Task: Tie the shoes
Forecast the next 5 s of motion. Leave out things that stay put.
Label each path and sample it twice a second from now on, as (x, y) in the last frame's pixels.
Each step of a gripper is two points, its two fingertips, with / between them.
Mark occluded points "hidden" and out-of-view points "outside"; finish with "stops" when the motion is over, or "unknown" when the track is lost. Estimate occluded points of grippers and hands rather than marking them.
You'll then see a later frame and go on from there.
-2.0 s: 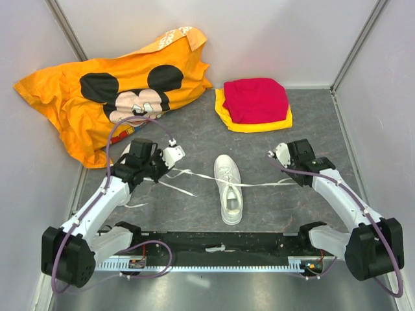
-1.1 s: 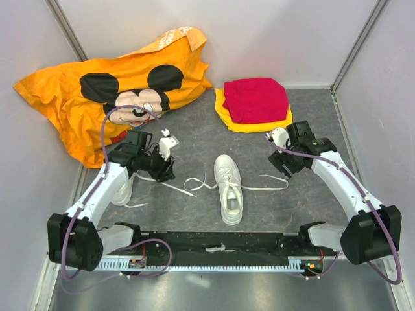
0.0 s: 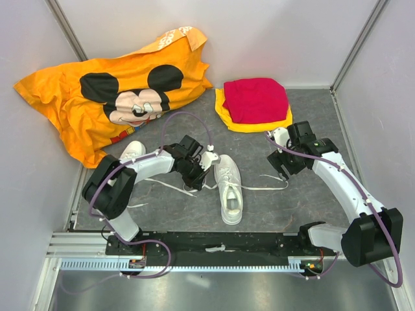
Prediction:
robot's left gripper: (201, 189)/(201, 189) (185, 190)/(185, 190) (180, 186)/(177, 208) (198, 173)/(197, 196) (206, 188)/(205, 197) (211, 191)/(211, 191) (213, 181)/(213, 181) (221, 174)/(221, 174) (223, 172)/(223, 172) (223, 174)/(223, 174) (222, 177)/(222, 177)
robot's right gripper: (281, 176)/(295, 165) (280, 176)/(296, 164) (274, 172)/(290, 158) (262, 164)/(274, 145) (268, 181)/(277, 163) (271, 187)/(280, 169) (272, 190)/(280, 175) (275, 191)/(280, 180) (275, 191)/(280, 181) (278, 190)/(278, 190) (263, 136)/(263, 136)

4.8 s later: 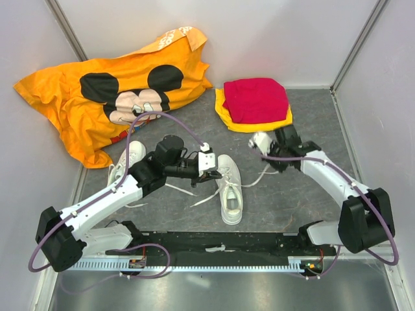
white shoelace: (231, 183) (221, 179) (219, 185) (219, 187) (219, 187) (219, 187) (219, 188) (219, 188) (219, 187) (219, 187) (223, 186)
robot's left gripper: (222, 176)/(222, 176) (220, 180)/(220, 180) (218, 182)/(218, 182) (219, 179)/(219, 179) (219, 181)/(219, 181) (219, 180)/(219, 180) (198, 164)/(199, 174) (198, 180)/(196, 189) (196, 185)/(196, 185) (199, 191)/(199, 191) (239, 192)/(239, 192)
robot's right gripper: (273, 165)/(273, 165) (221, 138)/(221, 138) (215, 158)/(220, 143) (227, 178)/(228, 159) (219, 181)/(219, 168) (220, 178)/(220, 178) (223, 180)/(223, 180) (227, 176)/(227, 176) (228, 175)/(228, 175) (227, 169)/(227, 169) (224, 166)/(224, 166)

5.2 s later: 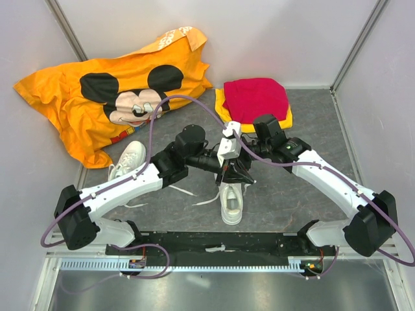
white shoelace: (226, 185) (228, 190) stops
robot's left gripper: (254, 182)/(254, 182) (238, 185)/(238, 195) (205, 162)/(208, 173) (203, 164)/(206, 173) (191, 172)/(194, 181) (191, 170)/(195, 179) (195, 172)/(198, 180) (197, 172)/(199, 181) (198, 173)/(200, 181) (198, 170)/(200, 179) (211, 174)/(215, 190)
robot's right gripper: (223, 165)/(223, 165) (223, 166)/(223, 166) (219, 167)/(219, 167) (212, 175)/(212, 175) (201, 181)/(201, 181) (196, 183)/(199, 171) (237, 183)/(239, 171) (240, 195)/(241, 186) (239, 193)/(239, 190) (238, 189)/(238, 189) (232, 181)/(232, 181)

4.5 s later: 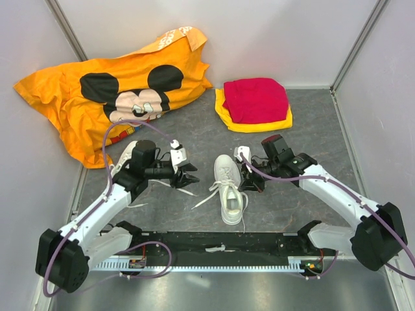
robot's left gripper: (198, 170)/(200, 179) (211, 174)/(215, 190) (224, 174)/(228, 190) (227, 178)/(230, 187) (229, 176)/(232, 183) (231, 181)/(231, 181) (230, 183)/(230, 183) (230, 183)/(230, 183) (229, 186)/(229, 186) (224, 178)/(227, 188) (223, 177)/(226, 188)
robot's right gripper: (238, 189)/(238, 189) (232, 181)/(232, 181) (229, 180)/(229, 180) (229, 181)/(229, 181) (228, 180)/(228, 180) (230, 180)/(231, 178) (232, 181)/(233, 171) (231, 183)/(231, 174) (227, 182)/(227, 181) (228, 177)/(228, 177) (228, 179)/(228, 179)

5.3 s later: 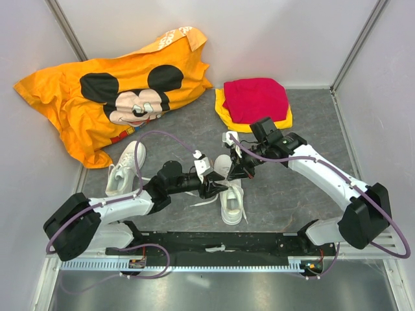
robot's left gripper: (225, 178)/(228, 187) (228, 178)/(230, 184) (229, 182)/(229, 182) (226, 188)/(226, 188) (226, 189)/(226, 189) (226, 189)/(226, 189) (226, 189)/(226, 189) (226, 189)/(226, 189) (226, 188)/(226, 188) (228, 181)/(228, 181) (228, 181)/(228, 181)
robot's right gripper: (227, 178)/(227, 178) (227, 178)/(227, 178) (228, 181)/(228, 174) (228, 176)/(230, 170) (229, 180)/(230, 174) (230, 180)/(230, 180) (230, 176)/(230, 176) (229, 180)/(231, 174) (230, 179)/(230, 179) (231, 173)/(231, 173) (231, 175)/(231, 175)

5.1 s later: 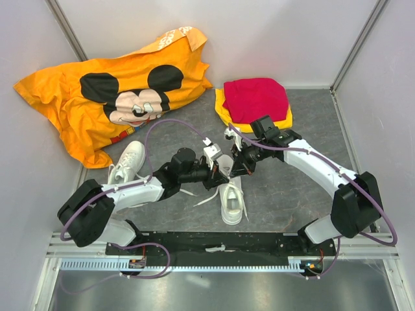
robot's right gripper: (230, 175)/(230, 175) (230, 176)/(230, 176) (230, 177)/(230, 177) (234, 172)/(237, 168) (239, 172)/(241, 171) (242, 174)/(246, 171) (241, 179)/(247, 175) (238, 178)/(238, 178) (223, 161)/(224, 160) (231, 162)/(235, 159) (232, 171)/(235, 169)

